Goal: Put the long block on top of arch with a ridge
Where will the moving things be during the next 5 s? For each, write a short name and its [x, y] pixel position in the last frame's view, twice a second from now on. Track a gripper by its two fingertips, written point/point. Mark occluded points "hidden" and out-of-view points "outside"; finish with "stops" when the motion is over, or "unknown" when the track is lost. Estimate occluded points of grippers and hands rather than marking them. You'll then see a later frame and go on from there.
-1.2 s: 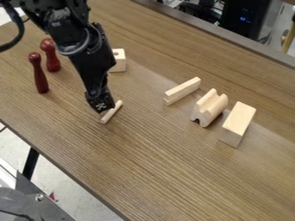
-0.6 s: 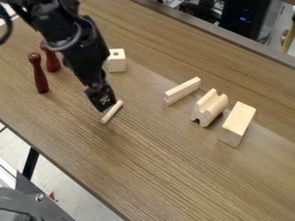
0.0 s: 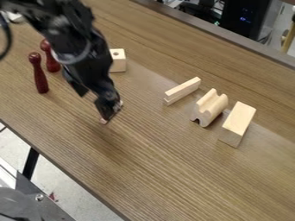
light wooden cylindrical rod: [112, 112] [112, 112] [110, 112] [115, 104] [124, 90] [151, 82] [171, 84] [191, 86] [200, 89] [204, 92] [207, 94]
black robot gripper: [107, 119]/[82, 95] [118, 122]/[96, 103] [120, 115]/[106, 105] [123, 104]/[116, 98] [132, 90]/[125, 84] [158, 82]/[151, 77] [178, 84]/[171, 79] [198, 86]/[190, 81] [206, 90]/[198, 84] [211, 93]/[203, 87] [214, 95]/[206, 89]

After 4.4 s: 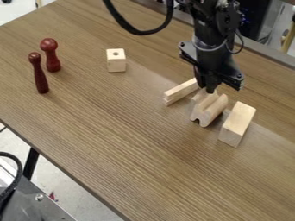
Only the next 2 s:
light wooden cylindrical rod: [204, 92] [206, 93] [209, 95] [210, 98] [211, 101]
black robot gripper: [210, 93]/[202, 87] [213, 94]/[205, 88] [217, 96]/[208, 90] [223, 98]/[207, 87] [233, 102]/[203, 82]

